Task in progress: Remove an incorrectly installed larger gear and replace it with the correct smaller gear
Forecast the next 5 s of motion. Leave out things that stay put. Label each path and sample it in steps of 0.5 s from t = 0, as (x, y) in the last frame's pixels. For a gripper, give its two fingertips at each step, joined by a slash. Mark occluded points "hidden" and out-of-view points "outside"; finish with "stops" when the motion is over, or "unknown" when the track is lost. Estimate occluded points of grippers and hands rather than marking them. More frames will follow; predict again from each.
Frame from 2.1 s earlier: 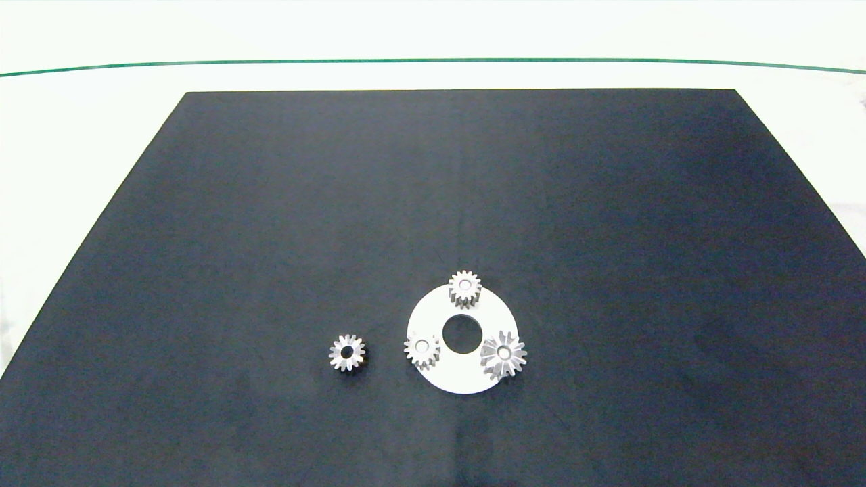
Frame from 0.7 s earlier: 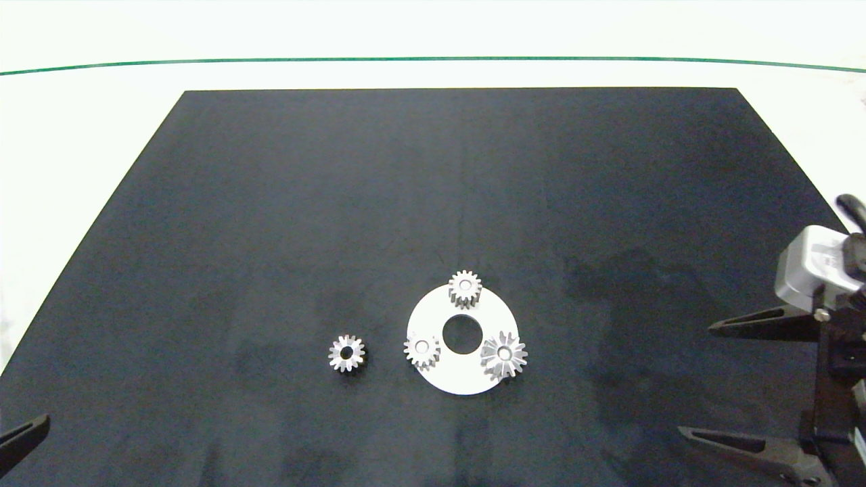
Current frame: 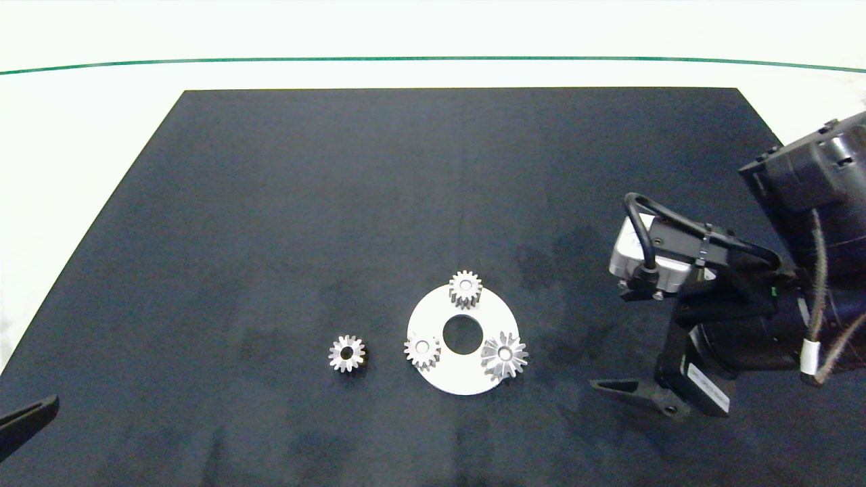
robot's right gripper: (602, 376)/(633, 293) (553, 385)/(579, 299) (525, 389)/(549, 305) (500, 385)/(524, 305) (492, 382)/(515, 308) (491, 374)/(510, 313) (487, 374)/(502, 323) (491, 366)/(502, 328) (496, 361)/(503, 334) (497, 357)/(503, 335) (490, 345)/(497, 322)

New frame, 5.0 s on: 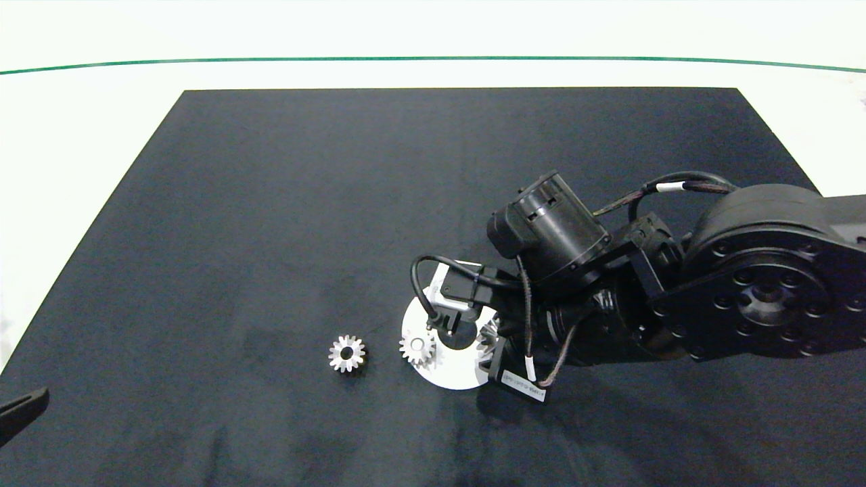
large silver gear: (499, 341) (520, 326) (597, 287) (636, 287) hidden hidden hidden (624, 299) stops
robot's left gripper: outside/(37, 397) outside/(40, 399) outside/(51, 403) outside/(50, 402) outside/(52, 407) outside/(52, 407) outside/(52, 409) outside/(76, 425) (96, 385)/(168, 466) (222, 351)/(282, 426) (271, 336)/(325, 406)
robot's right gripper: (490, 345)/(497, 322) (507, 329)/(517, 306) (589, 291)/(602, 274) (626, 288)/(644, 276) (619, 282)/(638, 274) (611, 287)/(630, 279) (592, 306)/(656, 277) (615, 282)/(686, 253) (702, 236)/(794, 203) (810, 236)/outside (851, 234)/outside

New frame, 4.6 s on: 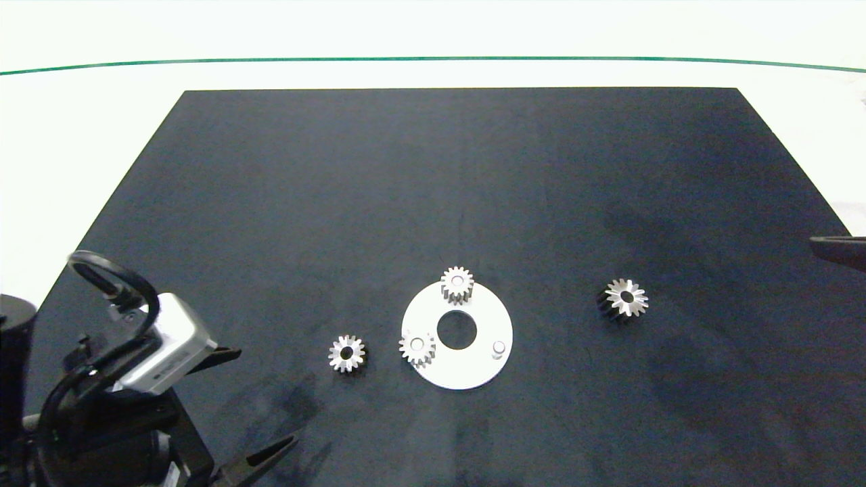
robot's left gripper: (235, 355)/(293, 432) (278, 332)/(331, 401) (310, 331)/(360, 398) (322, 327)/(371, 390) (329, 325)/(375, 382) (333, 331)/(371, 379) (336, 338)/(366, 377) (339, 343)/(362, 372) (342, 348)/(358, 368) (344, 352)/(355, 366) (332, 350)/(343, 365)
robot's right gripper: (822, 235)/outside (855, 234)/outside (856, 236)/outside (851, 242)/outside (849, 244)/outside (847, 247)/outside stops

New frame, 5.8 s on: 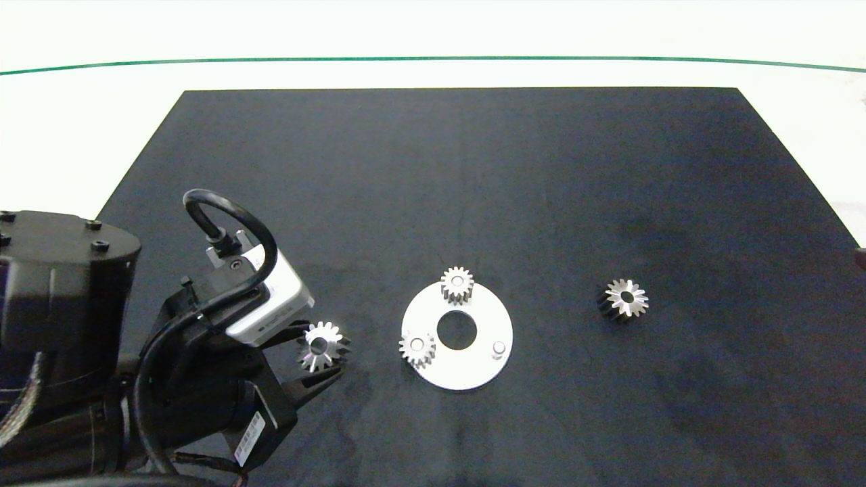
small silver gear: (323, 346) (397, 348) (472, 352) hidden hidden hidden hidden hidden hidden hidden hidden
robot's left gripper: (320, 339)/(333, 358) (388, 339)/(401, 360) (477, 338)/(492, 359) (502, 342)/(515, 361) (513, 344)/(526, 362) (515, 342)/(527, 359) (500, 339)/(512, 355) (497, 332)/(509, 350) (486, 338)/(498, 356) (487, 342)/(499, 359) (491, 345)/(503, 362)

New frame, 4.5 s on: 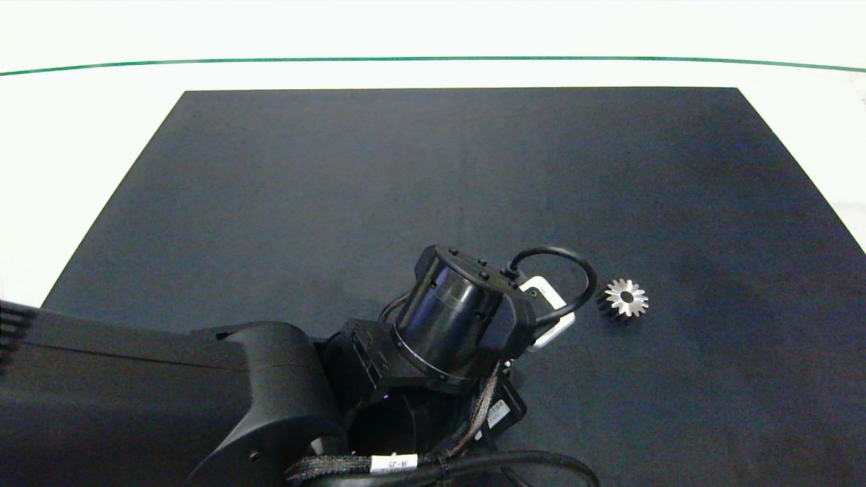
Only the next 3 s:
robot's left gripper: (486, 342)/(499, 359) (491, 345)/(503, 362) (486, 343)/(498, 360) (482, 348)/(494, 365) (481, 341)/(493, 359) (423, 313)/(480, 396) (333, 311)/(393, 390)

